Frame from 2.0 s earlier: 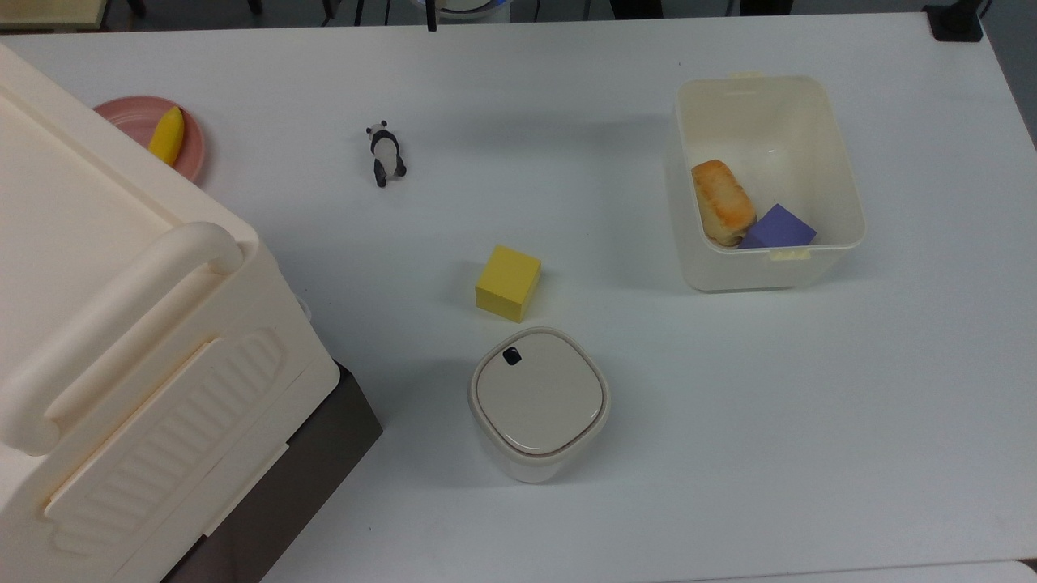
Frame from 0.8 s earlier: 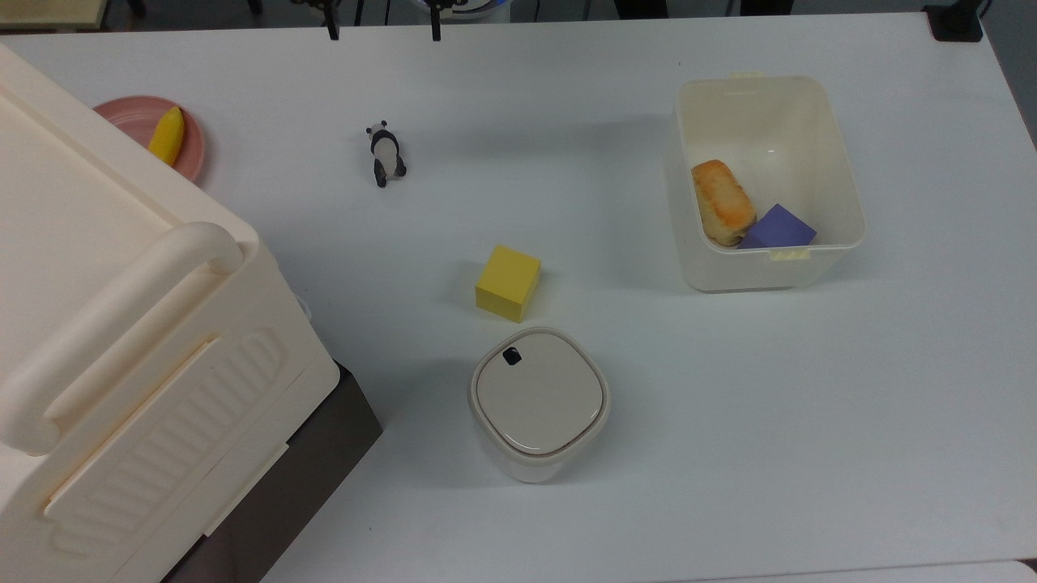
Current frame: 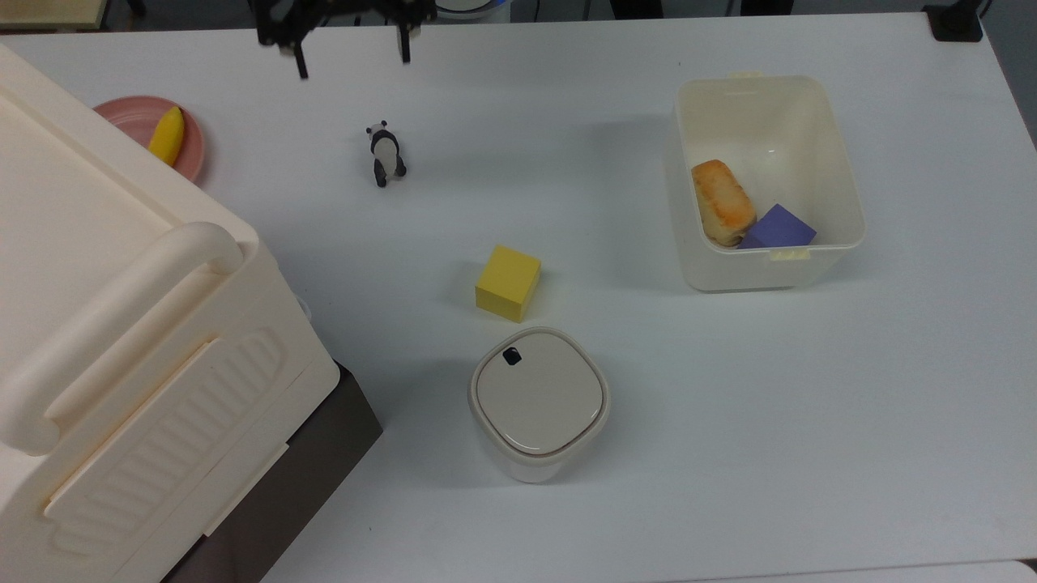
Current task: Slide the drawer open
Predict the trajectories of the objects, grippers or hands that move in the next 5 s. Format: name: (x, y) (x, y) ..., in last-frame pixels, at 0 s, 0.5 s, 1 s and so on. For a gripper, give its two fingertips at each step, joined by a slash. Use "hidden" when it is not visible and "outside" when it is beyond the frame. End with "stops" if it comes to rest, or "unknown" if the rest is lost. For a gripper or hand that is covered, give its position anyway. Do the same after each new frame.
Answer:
gripper: (309, 75)/(401, 62) (294, 169)/(382, 159) (289, 190)/(370, 167) (282, 240)/(361, 216) (269, 255)/(349, 232) (265, 271)/(344, 247) (259, 276)/(337, 252) (260, 279)/(338, 255) (259, 284)/(336, 259) (257, 286)/(334, 261) (257, 289)/(330, 264)

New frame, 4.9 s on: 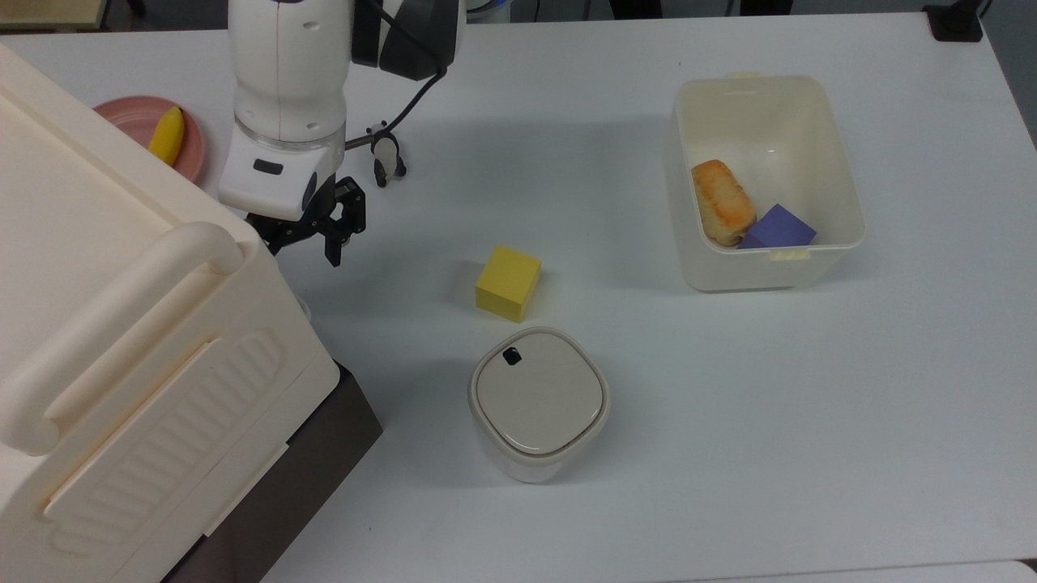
wooden drawer with white handle: (169, 361) (169, 361) (169, 361) (169, 361) (169, 361) (170, 360) (173, 357) (173, 356) (175, 355) (179, 352) (186, 345)
gripper: (256, 288)/(331, 263) (257, 290)/(323, 268) (256, 290)/(317, 270) (257, 290)/(316, 271) (259, 290)/(312, 274) (270, 290)/(303, 280) (276, 288)/(293, 283) (278, 288)/(292, 284) (278, 288)/(292, 283) (283, 285)/(297, 280) (290, 279)/(304, 274)

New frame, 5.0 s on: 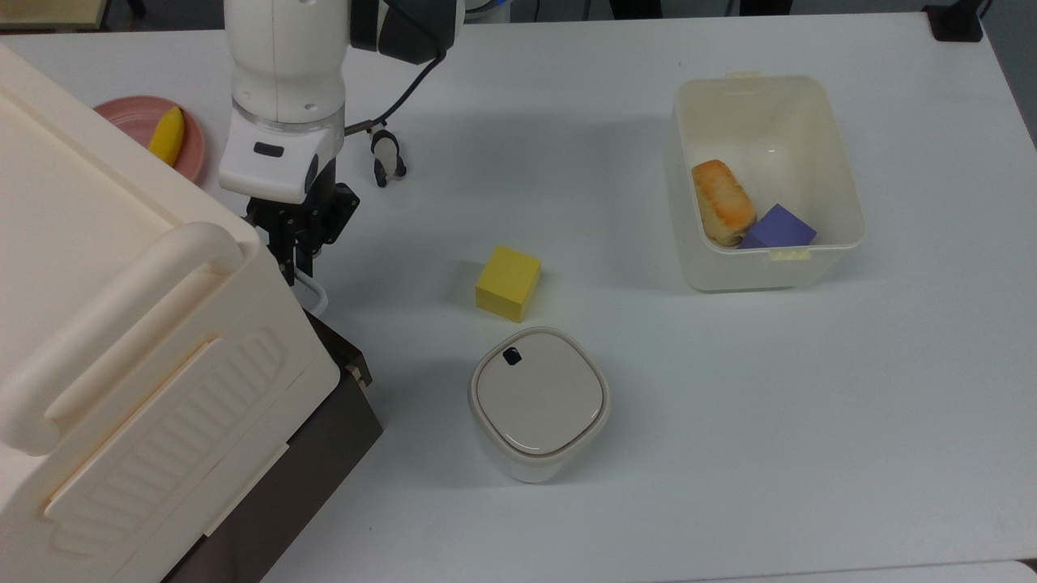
wooden drawer with white handle: (186, 345) (192, 340) (201, 331) (211, 323) (222, 313) (228, 308) (233, 303) (238, 298) stops
gripper: (290, 279)/(304, 274) (296, 275)/(310, 270) (310, 269)/(322, 264) (319, 261)/(331, 256) (330, 254)/(341, 249) (338, 251)/(348, 246) (342, 247)/(352, 242) (347, 240)/(358, 235) (352, 239)/(361, 234) (351, 240)/(367, 232) (351, 241)/(377, 228)

